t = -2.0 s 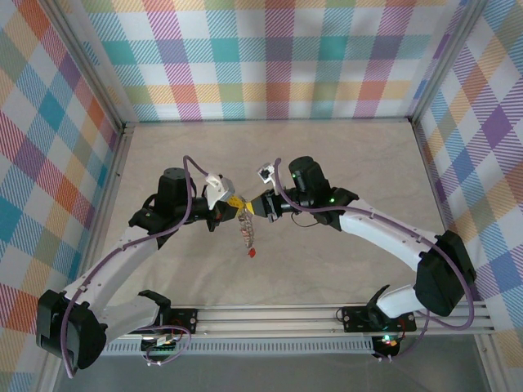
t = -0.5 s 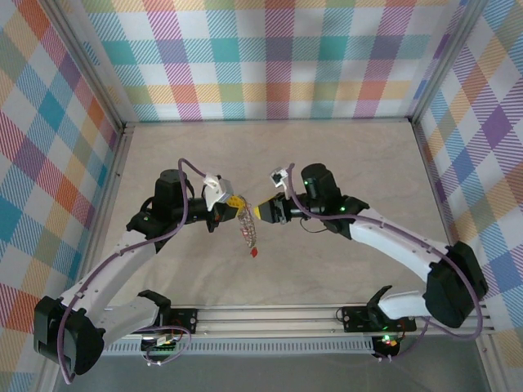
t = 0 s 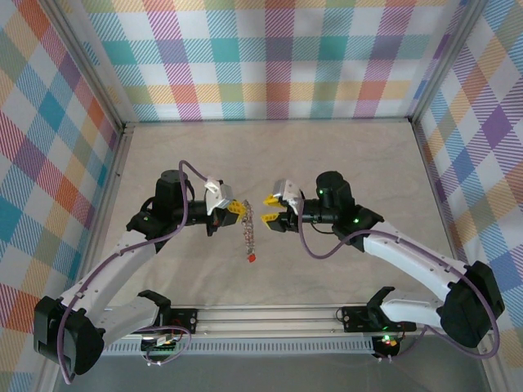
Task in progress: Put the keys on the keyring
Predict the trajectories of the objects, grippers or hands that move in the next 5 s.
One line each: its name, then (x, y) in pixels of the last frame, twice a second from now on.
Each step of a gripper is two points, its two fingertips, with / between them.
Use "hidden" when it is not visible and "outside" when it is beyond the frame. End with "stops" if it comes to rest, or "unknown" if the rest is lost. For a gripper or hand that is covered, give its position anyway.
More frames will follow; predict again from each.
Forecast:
large metal keyring: (248, 228) (249, 233) (248, 234) (243, 236) (248, 236) (245, 235) (246, 235) (249, 236) (251, 237) (250, 239) (248, 242)
key with red and white tag: (249, 234) (253, 238) (252, 241) (250, 242) (249, 244) (252, 239) (253, 239) (254, 241) (254, 243) (251, 246) (254, 247)
red-headed key: (252, 258) (250, 263) (249, 266) (241, 266) (253, 273) (247, 267) (247, 266) (248, 268) (250, 269) (257, 271) (251, 272)
robot's left gripper: (246, 211)/(246, 211) (247, 217)/(247, 217) (247, 218)/(247, 219) (247, 219)/(247, 219) (247, 220)/(247, 220) (247, 219)/(247, 219) (243, 220)/(243, 222) (244, 218)/(245, 228) (248, 220)/(248, 225) (247, 226)/(247, 227) (245, 228)/(245, 228)
robot's right gripper: (261, 217)/(264, 204) (258, 223)/(257, 215) (254, 225)/(254, 216) (253, 222)/(252, 221) (249, 224)/(249, 220) (250, 223)/(249, 222) (254, 222)/(254, 222) (256, 225)/(256, 225) (255, 227)/(255, 226) (252, 227)/(252, 227) (251, 230)/(251, 226)

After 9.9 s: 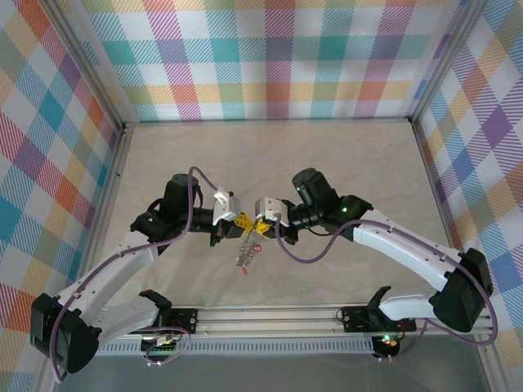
large metal keyring: (250, 243) (250, 239) (250, 235) (249, 232) (252, 233) (256, 234) (256, 234) (256, 234) (256, 234) (256, 238) (257, 241)
key with red and white tag: (257, 247) (255, 244) (253, 242) (252, 239) (255, 242) (265, 239) (266, 238) (265, 239) (264, 240) (265, 245) (267, 251)
red-headed key: (244, 270) (243, 268) (241, 265) (239, 263) (239, 264) (251, 263) (251, 262) (248, 260) (244, 258) (245, 264) (247, 269)
robot's left gripper: (252, 226)/(252, 226) (254, 224)/(254, 224) (254, 221)/(254, 221) (255, 217)/(255, 217) (256, 218)/(256, 218) (257, 215)/(257, 215) (258, 215)/(258, 215) (257, 217)/(258, 220) (261, 217)/(261, 220) (260, 224)/(259, 229) (259, 225)/(259, 225)
robot's right gripper: (258, 231)/(258, 231) (257, 230)/(257, 228) (255, 232)/(255, 227) (255, 227)/(255, 222) (260, 223)/(260, 218) (259, 224)/(260, 219) (258, 222)/(258, 219) (260, 224)/(260, 223) (264, 225)/(264, 225) stops

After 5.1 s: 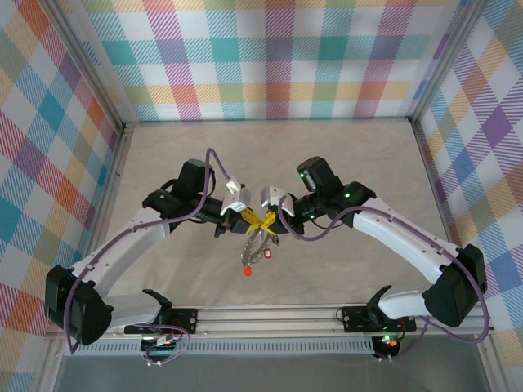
key with red and white tag: (267, 252) (262, 249) (258, 247) (257, 243) (263, 242) (266, 240) (266, 237) (263, 240) (259, 243) (259, 243) (256, 250)
red-headed key: (247, 270) (248, 270) (249, 270) (245, 267) (255, 265) (255, 263) (253, 261) (249, 263) (244, 264) (263, 265) (277, 265)
robot's left gripper: (259, 225)/(259, 225) (259, 224)/(259, 224) (260, 220)/(260, 220) (254, 220)/(254, 221) (253, 220)/(253, 220) (252, 220)/(252, 227) (252, 216)/(253, 224) (255, 214)/(256, 219) (257, 221)/(257, 221) stops
robot's right gripper: (263, 227)/(263, 227) (262, 229)/(261, 224) (259, 225)/(259, 222) (257, 223)/(257, 223) (262, 220)/(262, 220) (264, 216)/(264, 216) (264, 220)/(264, 219) (263, 222)/(263, 222) stops

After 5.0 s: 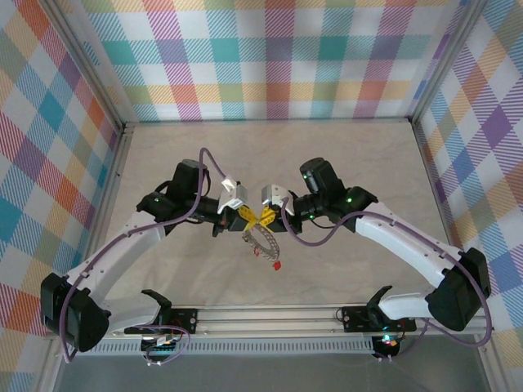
large metal keyring: (261, 242) (256, 242) (258, 241) (256, 242) (251, 238) (255, 235) (254, 238) stops
key with red and white tag: (256, 250) (249, 249) (249, 246) (247, 252) (243, 250) (255, 245) (259, 250) (254, 245) (257, 243) (257, 245) (259, 247)
red-headed key: (277, 265) (270, 267) (269, 265) (272, 267) (259, 271) (260, 261) (263, 267) (257, 268) (254, 267) (250, 269) (251, 270)

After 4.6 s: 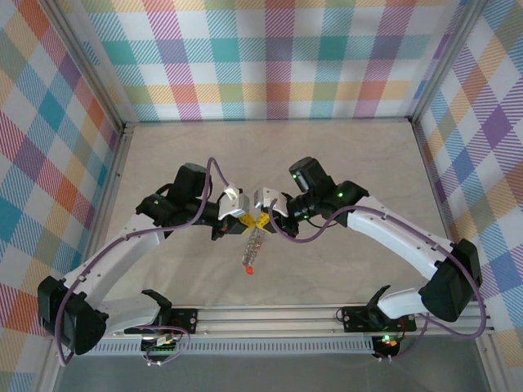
red-headed key: (249, 269) (251, 271) (253, 272) (256, 269) (252, 268) (247, 270) (250, 270) (252, 279) (249, 273) (248, 276) (254, 281)

